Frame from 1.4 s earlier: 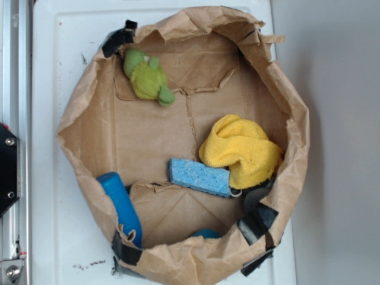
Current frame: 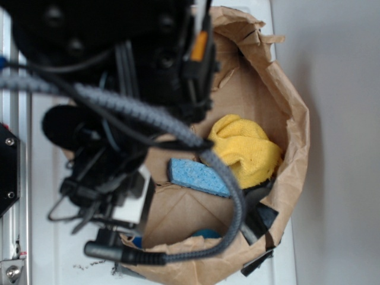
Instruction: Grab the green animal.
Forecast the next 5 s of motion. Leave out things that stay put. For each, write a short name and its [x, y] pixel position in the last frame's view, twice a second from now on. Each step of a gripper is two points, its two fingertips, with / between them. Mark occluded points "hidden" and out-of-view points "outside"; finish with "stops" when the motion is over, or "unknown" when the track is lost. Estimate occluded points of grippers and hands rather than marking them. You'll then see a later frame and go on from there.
green plush animal: hidden hidden hidden hidden hidden [147, 77] hidden [152, 84] [151, 86] [151, 87] [153, 91]
black robot gripper: [132, 148]/[163, 83] [138, 148]/[173, 86] [139, 135]/[172, 80] [138, 117]/[168, 71] [136, 107]/[164, 66] [132, 106]/[161, 65] [135, 106]/[164, 66] [140, 101]/[168, 64] [139, 99]/[165, 64] [140, 97]/[160, 70] [144, 101]/[162, 79]

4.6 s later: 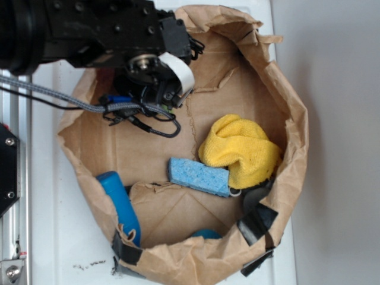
green plush animal: [151, 87] [153, 91] hidden hidden [164, 76] [165, 75] [167, 75] [169, 73] [166, 75] [165, 82] [165, 89]
black robot gripper: [141, 96]/[159, 72] [147, 98]/[165, 75] [155, 90]/[174, 63] [153, 93]/[175, 59] [151, 96]/[177, 55] [150, 95]/[177, 56] [150, 94]/[177, 56] [160, 89]/[182, 57] [158, 85]/[173, 63] [157, 92]/[173, 70] [157, 99]/[173, 76]

